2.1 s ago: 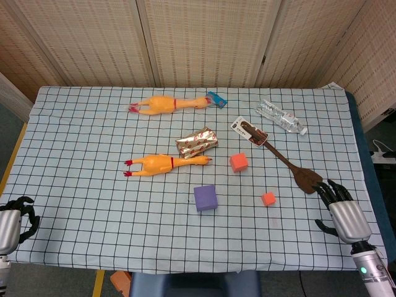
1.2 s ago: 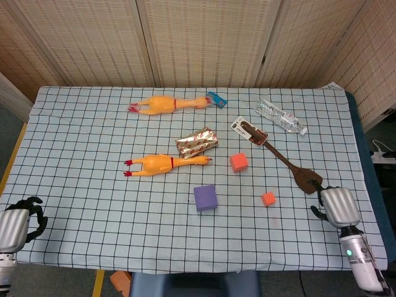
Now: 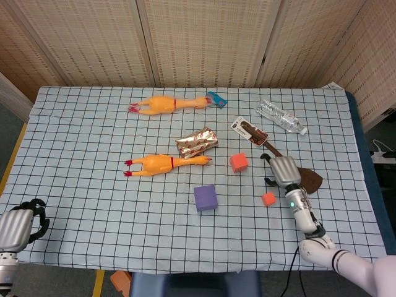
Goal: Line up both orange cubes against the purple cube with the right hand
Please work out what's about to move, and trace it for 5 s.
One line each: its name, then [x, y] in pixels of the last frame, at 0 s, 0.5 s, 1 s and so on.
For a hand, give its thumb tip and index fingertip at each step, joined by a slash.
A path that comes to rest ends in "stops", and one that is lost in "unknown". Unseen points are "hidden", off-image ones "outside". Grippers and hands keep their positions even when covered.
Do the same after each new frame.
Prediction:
larger orange cube: [239, 163] [239, 163] [239, 163] [238, 165] [237, 170] [234, 176] [233, 187] [230, 191] [229, 192] [228, 193] [227, 195]
right robot hand: [265, 179]/[261, 158] [254, 174]/[251, 154] [246, 174]/[244, 153] [243, 175]/[243, 156] [242, 178]/[241, 161] [240, 183]/[239, 167] [239, 194]/[237, 178] [235, 199]/[233, 182] [235, 199]/[233, 182] [234, 201]/[232, 183] [233, 202]/[230, 185]

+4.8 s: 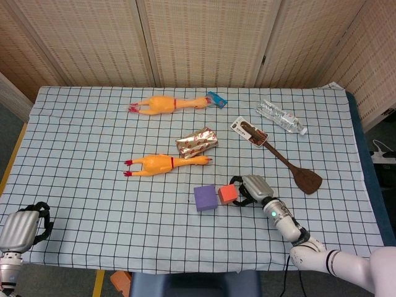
right robot hand: [234, 201]/[231, 184] [233, 203]/[229, 186] [234, 200]/[230, 184] [242, 202]/[236, 181] [248, 198]/[240, 186] [246, 195]/[239, 193] [245, 196]/[238, 195] [242, 198]/[236, 196] [241, 197]/[234, 195] stops

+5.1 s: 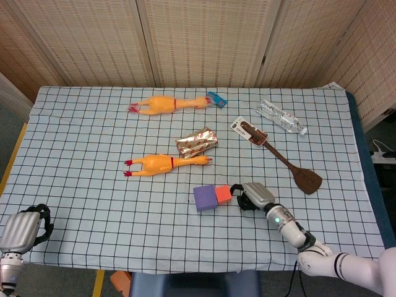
small orange cube: hidden [269, 199] hidden [269, 199] [270, 199] [269, 198] [268, 197] [268, 197] [269, 197] [269, 199] [256, 198]
right robot hand: [238, 197]/[231, 194] [236, 199]/[229, 196] [239, 195]/[231, 189] [257, 199]/[251, 186] [265, 202]/[259, 190] [265, 204]/[259, 189] [270, 204]/[265, 188] [270, 206]/[265, 190] [272, 205]/[267, 189] [271, 205]/[267, 191] [258, 204]/[255, 190]

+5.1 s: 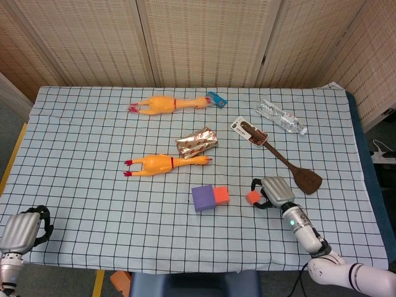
small orange cube: [252, 197] [241, 194] [239, 192] [235, 192] stops
right robot hand: [255, 204]/[252, 190] [242, 200]/[240, 187] [240, 199]/[238, 186] [236, 197]/[234, 185] [235, 198]/[233, 186] [239, 198]/[235, 180] [247, 194]/[242, 182] [251, 190]/[247, 189] [254, 190]/[248, 194] stops

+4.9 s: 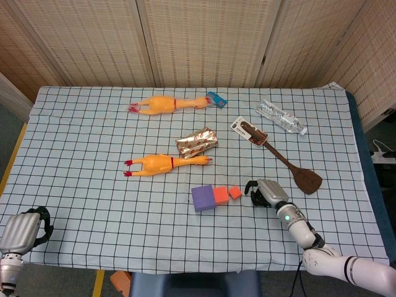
right robot hand: [252, 192]/[246, 194] [252, 193]/[244, 193] [249, 194]/[241, 194] [248, 195]/[241, 195] [247, 196]/[239, 195] [246, 196]/[238, 196] [245, 197]/[236, 196] [244, 197]/[235, 197] [256, 195]/[251, 187] [308, 194]/[306, 181] [310, 196]/[308, 183]

